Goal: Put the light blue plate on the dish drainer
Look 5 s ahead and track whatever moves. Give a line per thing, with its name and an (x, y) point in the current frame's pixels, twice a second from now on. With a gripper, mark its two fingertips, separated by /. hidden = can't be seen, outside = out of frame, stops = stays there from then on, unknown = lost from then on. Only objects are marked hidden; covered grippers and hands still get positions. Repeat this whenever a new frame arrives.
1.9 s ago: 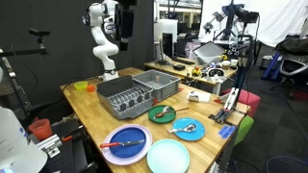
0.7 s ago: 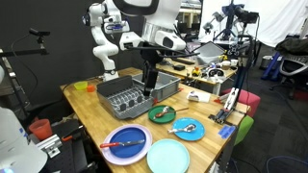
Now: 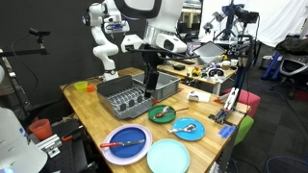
gripper: (148, 97)/(146, 85) (156, 109)/(154, 97) (163, 127)/(159, 114) (165, 129)/(161, 116) (162, 131)/(159, 118) (163, 143)/(159, 130) (166, 146)/(162, 133) (169, 146)/(165, 133) (171, 147)/(166, 134) (171, 150)/(167, 137) (171, 150)/(167, 138)

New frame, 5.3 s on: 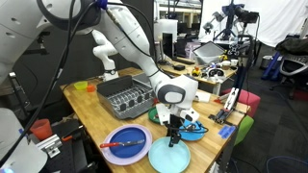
light blue plate: (169, 155) (172, 156) (173, 158) (173, 158) (172, 154) (171, 147) (168, 136) (160, 119) (150, 99) (145, 92) (140, 85)
gripper: (171, 147)/(168, 138) (170, 143)/(169, 141) (168, 143)/(168, 142) (168, 144)/(168, 143) (170, 135)/(169, 134) (170, 128)/(170, 127) (167, 117)/(167, 116) (155, 103)/(155, 102) (143, 87)/(142, 86) (140, 83)/(140, 82) (139, 80)/(138, 79)

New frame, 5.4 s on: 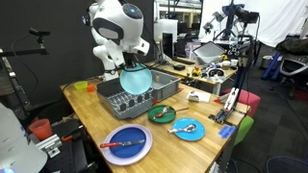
light blue plate: (136, 79) (131, 75) (127, 71) (122, 67) (124, 67) (126, 68) (128, 68) (132, 71) (135, 76) (135, 78) (136, 79)
gripper: (129, 68)/(128, 67) (121, 64)/(121, 63) (121, 63)/(121, 62) (119, 55)/(119, 54) (125, 57)/(125, 56) (125, 57)/(125, 56) (126, 57)/(126, 56) (133, 61)/(133, 60) (136, 67)/(136, 66) (137, 70)/(137, 69) (139, 70)/(139, 69)

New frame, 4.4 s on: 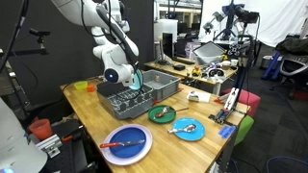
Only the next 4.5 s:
light blue plate: (134, 78) (136, 79) (137, 80) (138, 81) (137, 81) (135, 82) (135, 84) (135, 86) stops
gripper: (136, 69)/(137, 69) (138, 70)/(139, 69) (140, 71)/(140, 71) (140, 73)/(141, 72) (140, 73)/(140, 73) (138, 74)/(139, 73) (137, 74)/(138, 73) (135, 77)/(135, 76) (131, 79)/(133, 76) (127, 76)/(132, 67)

